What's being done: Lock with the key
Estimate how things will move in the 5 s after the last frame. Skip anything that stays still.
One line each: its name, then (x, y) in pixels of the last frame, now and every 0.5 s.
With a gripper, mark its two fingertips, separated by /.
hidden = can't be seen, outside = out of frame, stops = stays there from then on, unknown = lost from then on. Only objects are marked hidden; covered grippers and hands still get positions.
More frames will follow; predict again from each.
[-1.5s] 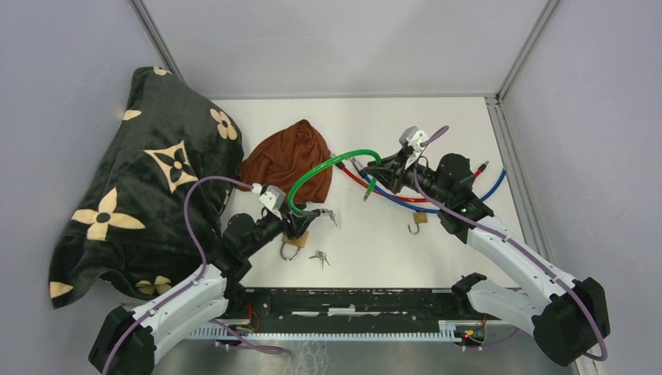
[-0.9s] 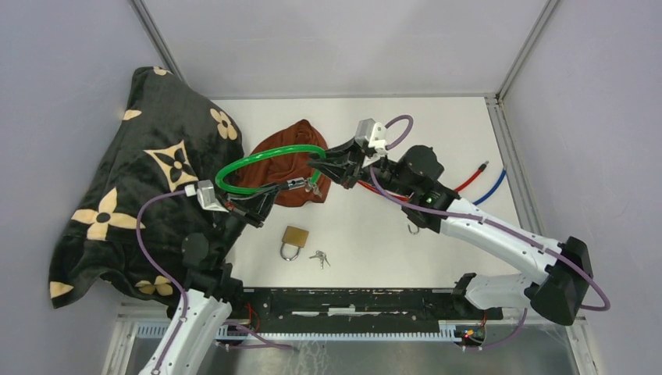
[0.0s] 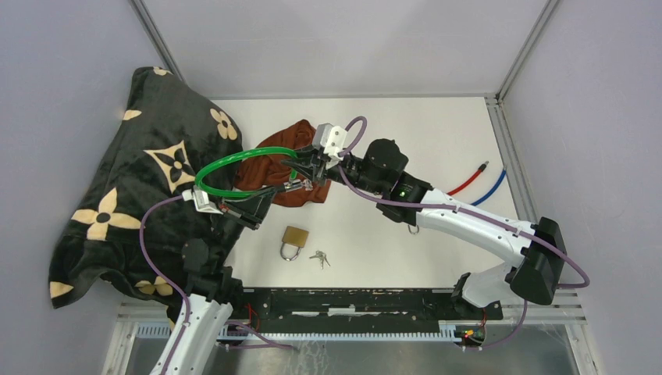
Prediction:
green cable lock: (249, 173) (243, 171) (237, 170) (239, 170) (240, 170) (240, 170) (238, 165) stops
silver keys of green lock: (308, 186) (305, 185) (301, 183) stops
robot's right gripper: (281, 158)/(282, 155) (274, 161)/(275, 158) (267, 177)/(271, 158) (292, 195)/(293, 159) (299, 188)/(298, 168) (296, 187)/(295, 174) (292, 181)/(292, 179) (293, 180)/(293, 178) (296, 189)/(298, 172) (298, 187)/(301, 166) (296, 182)/(296, 175)

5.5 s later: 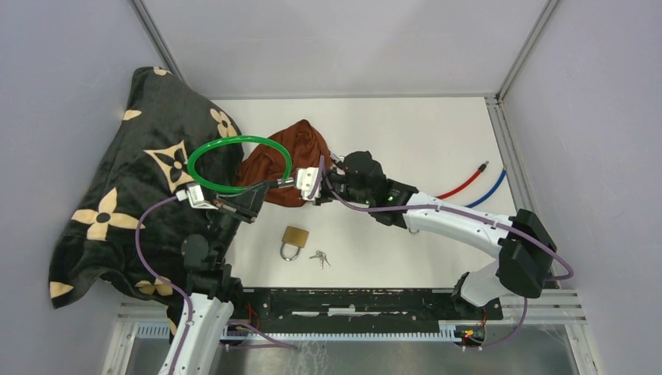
green cable lock: (241, 166) (243, 163) (306, 181) (359, 217) (379, 252) (379, 265) stops
silver keys of green lock: (300, 183) (350, 191) hidden hidden (382, 215) (382, 230) (383, 257) (384, 268) stops
robot's left gripper: (265, 179)/(265, 179) (258, 176)/(259, 176) (283, 184)/(283, 185) (349, 202)/(350, 203) (356, 222)/(354, 232) (351, 230)/(343, 253) (328, 199)/(340, 226) (281, 187)/(305, 194) (261, 195)/(282, 191) stops
robot's right gripper: (299, 179)/(299, 179) (349, 183)/(349, 183) (402, 158)/(402, 158) (427, 166)/(427, 166) (395, 194)/(395, 194) (379, 246)/(379, 246) (381, 270)/(383, 268) (373, 231)/(383, 221) (390, 192)/(401, 183) (388, 201)/(394, 196) (389, 197)/(389, 197)

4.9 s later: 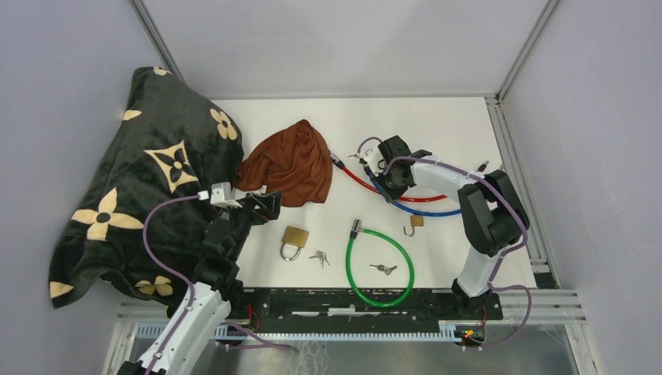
blue cable lock: (429, 201) (415, 209) (401, 217) (399, 219) (370, 189) (340, 179) (328, 177) (325, 173) (321, 168) (316, 166) (323, 165)
red cable lock: (408, 189) (401, 192) (394, 196) stops
silver keys of blue lock: (354, 155) hidden hidden hidden hidden (299, 229) (298, 229) (296, 229) (294, 231) (300, 237) (310, 228)
robot's left gripper: (259, 194)/(279, 190) (287, 188)/(304, 202) (344, 201)/(336, 227) (348, 208)/(347, 208) (333, 183)/(334, 184) (317, 193)/(318, 194) (311, 191)/(312, 192) (309, 190)/(310, 190) (299, 188)/(300, 188) (299, 198)/(303, 200) (299, 202)/(309, 211)
robot's right gripper: (390, 198)/(390, 198) (377, 186)/(377, 186) (362, 215)/(362, 215) (358, 222)/(358, 222) (373, 183)/(394, 156) (374, 174)/(397, 148) (367, 184)/(387, 164) (354, 186)/(368, 173) (358, 173)/(359, 172) (362, 143)/(363, 141) (364, 136)/(365, 134)

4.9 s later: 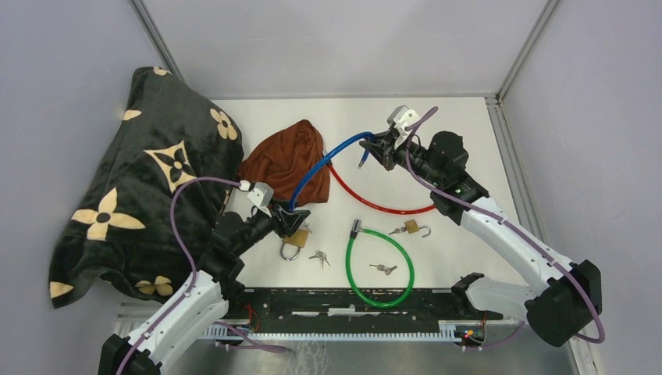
blue cable lock: (322, 166) (329, 163) (329, 165) (328, 166) (322, 164) (310, 173) (313, 197) (299, 187) (294, 184) stops
silver keys of blue lock: (308, 229) (319, 220) (324, 211) (330, 209) (321, 206) (327, 193) (323, 196) (317, 191) stops
robot's left gripper: (300, 203)/(309, 210) (299, 203)/(310, 212) (304, 203)/(315, 212) (308, 202)/(317, 210) (305, 193)/(315, 201) (303, 191)/(304, 191) (293, 205)/(293, 205) (282, 191)/(282, 192) stops
robot's right gripper: (363, 139)/(364, 137) (366, 130)/(367, 128) (357, 132)/(358, 130) (351, 131)/(352, 129) (346, 131)/(348, 129) (334, 141)/(335, 139) (338, 164)/(339, 161) (324, 158)/(324, 155) (317, 156)/(318, 154) stops

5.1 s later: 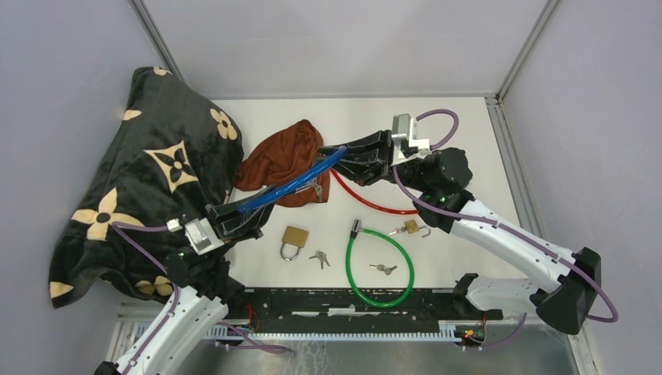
blue cable lock: (293, 182) (282, 180) (271, 177) (261, 174) (256, 169) (252, 170) (237, 164) (235, 175) stops
silver keys of blue lock: (318, 190) (306, 183) (295, 183) (298, 180) (294, 182) (291, 184) (296, 184) (291, 189) (296, 192) (296, 191) (293, 188)
robot's left gripper: (278, 188)/(279, 188) (271, 182)/(271, 182) (260, 174)/(260, 174) (264, 176)/(264, 176) (263, 176)/(263, 176) (261, 176)/(261, 176) (267, 176)/(273, 185) (270, 181)/(271, 182) stops
robot's right gripper: (317, 152)/(317, 149) (305, 156)/(306, 154) (292, 166)/(293, 156) (283, 195)/(281, 160) (282, 200)/(280, 175) (281, 191)/(279, 180) (279, 191)/(278, 180) (275, 197)/(273, 186) (296, 210)/(291, 175) (294, 199)/(291, 184) (290, 187)/(290, 187)

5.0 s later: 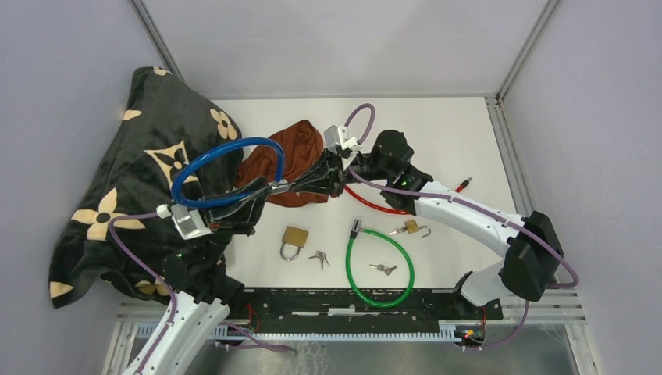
blue cable lock: (230, 174) (226, 162) (232, 159) (239, 163) (244, 174) (247, 179) (250, 178) (254, 175) (261, 173) (269, 171) (265, 166)
silver keys of blue lock: (293, 187) (292, 183) (297, 186) (300, 190) (299, 192) (300, 195) (301, 196) (300, 195) (301, 197) (303, 201) (300, 195)
robot's left gripper: (267, 179)/(268, 181) (267, 175)/(268, 177) (271, 177)/(272, 178) (273, 177)/(274, 178) (275, 184)/(276, 185) (275, 187)/(276, 188) (276, 187)/(278, 188) (276, 186)/(277, 187) (276, 186)/(277, 187) (274, 181)/(275, 182) (282, 184)/(283, 186)
robot's right gripper: (290, 186)/(290, 186) (289, 181)/(289, 181) (297, 183)/(297, 183) (304, 193)/(312, 158) (280, 175)/(282, 163) (282, 170)/(282, 169) (291, 184)/(293, 152) (295, 199)/(294, 184) (295, 193)/(295, 193) (335, 192)/(335, 192) (320, 207)/(320, 181)

